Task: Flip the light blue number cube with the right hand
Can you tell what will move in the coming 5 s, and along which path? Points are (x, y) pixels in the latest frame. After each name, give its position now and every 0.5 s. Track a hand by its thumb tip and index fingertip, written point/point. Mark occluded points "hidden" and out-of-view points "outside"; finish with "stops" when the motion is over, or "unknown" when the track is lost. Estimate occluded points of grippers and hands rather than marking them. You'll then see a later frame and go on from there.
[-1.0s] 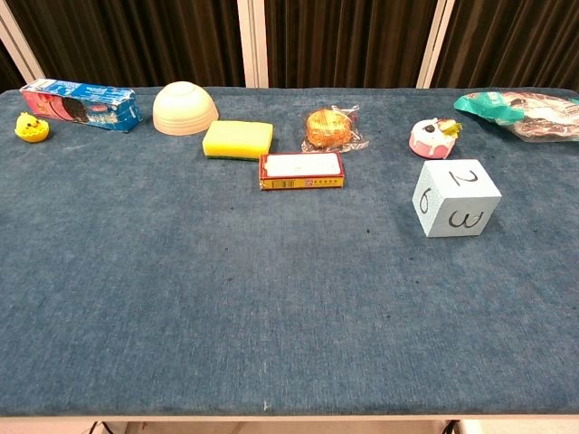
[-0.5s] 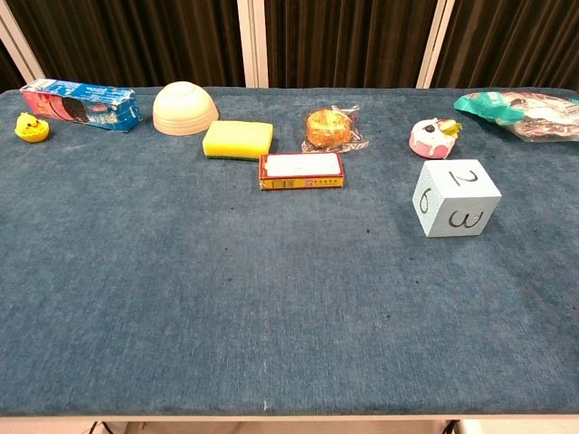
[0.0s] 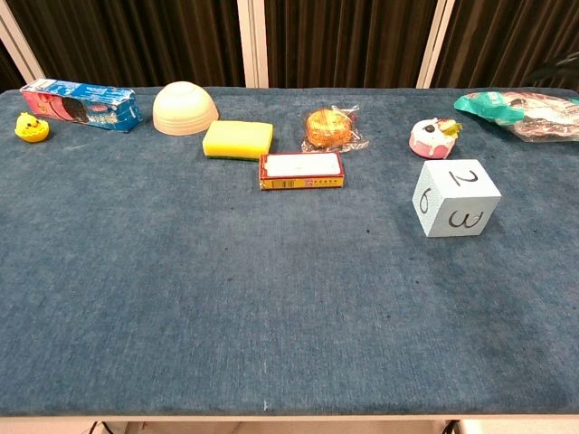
light blue number cube: (455, 196) (455, 196) (451, 197) (422, 168) (437, 179) (449, 191) (449, 191) (449, 191) (445, 188) (428, 167) (429, 159)
right robot hand: (577, 140)/(528, 80) (470, 223)/(412, 142) (447, 219)/(418, 171) (421, 184)/(404, 131) (442, 193)/(430, 144) (477, 226)/(454, 132) (527, 200)/(470, 100) (496, 219)/(433, 147) (453, 213)/(416, 156) (427, 189)/(410, 130) (433, 178)/(425, 124)

